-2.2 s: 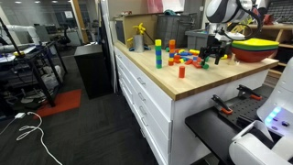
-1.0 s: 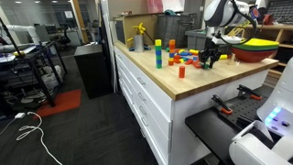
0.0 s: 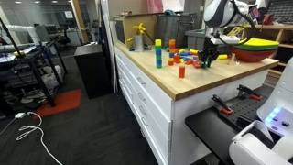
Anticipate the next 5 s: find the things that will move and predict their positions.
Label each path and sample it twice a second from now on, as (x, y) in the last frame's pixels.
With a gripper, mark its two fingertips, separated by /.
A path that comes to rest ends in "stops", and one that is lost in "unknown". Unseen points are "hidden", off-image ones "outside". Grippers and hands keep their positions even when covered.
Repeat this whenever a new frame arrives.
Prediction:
green cylinder block: (204, 65) (205, 61) (206, 57) (203, 55) (200, 56) (200, 57) (198, 54) (197, 54) (192, 59) (188, 63) (187, 63)
gripper: (208, 67)/(203, 67) (212, 63)/(208, 64) (214, 58)/(209, 59) (206, 56)/(201, 56) (202, 58)/(197, 58) (202, 61)/(196, 60) (200, 55)/(195, 53) (200, 53)/(194, 51) (194, 57)/(189, 55) (190, 63)/(184, 61) (188, 61)/(184, 60)

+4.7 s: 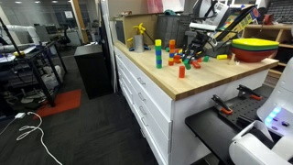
gripper: (189, 63)/(183, 61) (188, 60)/(184, 58) (187, 58)/(183, 57) (187, 60)/(183, 59) (188, 62)/(183, 61) (188, 63)/(183, 62) (191, 64)/(182, 61) (198, 65)/(185, 60) (205, 62)/(192, 57) (206, 54)/(192, 49) (207, 51)/(193, 48)

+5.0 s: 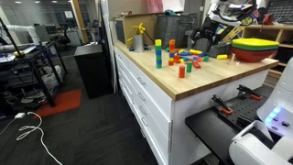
red cylinder block: (182, 72) (182, 72) (182, 72) (182, 72) (182, 72) (182, 72) (182, 72) (178, 73) (174, 70) (172, 69) (171, 68)
gripper: (207, 51)/(193, 48) (205, 51)/(192, 48) (199, 54)/(186, 52) (197, 58)/(185, 55) (194, 61)/(181, 58) (191, 68)/(178, 66) (188, 71)/(175, 69) (182, 73)/(175, 72) (178, 71)/(173, 71) (169, 67)/(164, 66) (171, 67)/(166, 68)

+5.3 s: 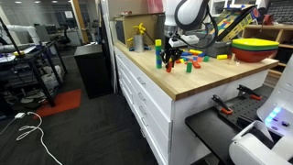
gripper: (172, 67)/(167, 68) (175, 67)/(171, 69) (175, 70)/(171, 71) (175, 71)/(170, 72) (177, 68)/(166, 71) (176, 64)/(162, 65) (180, 56)/(166, 56) (188, 54)/(174, 54) (195, 57)/(181, 59) (196, 63)/(183, 64) (192, 66)/(187, 67)

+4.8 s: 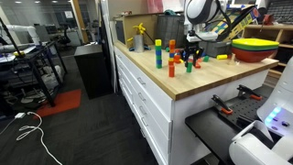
green cylinder block: (189, 67) (188, 68) (185, 64) (182, 59) (181, 58) (178, 58) (174, 59) (173, 60) stops
gripper: (194, 65)/(186, 66) (191, 66)/(186, 67) (187, 62)/(182, 63) (185, 57)/(180, 58) (183, 57)/(178, 58) (180, 56)/(175, 57) (176, 57)/(171, 58) (175, 59)/(170, 60) stops

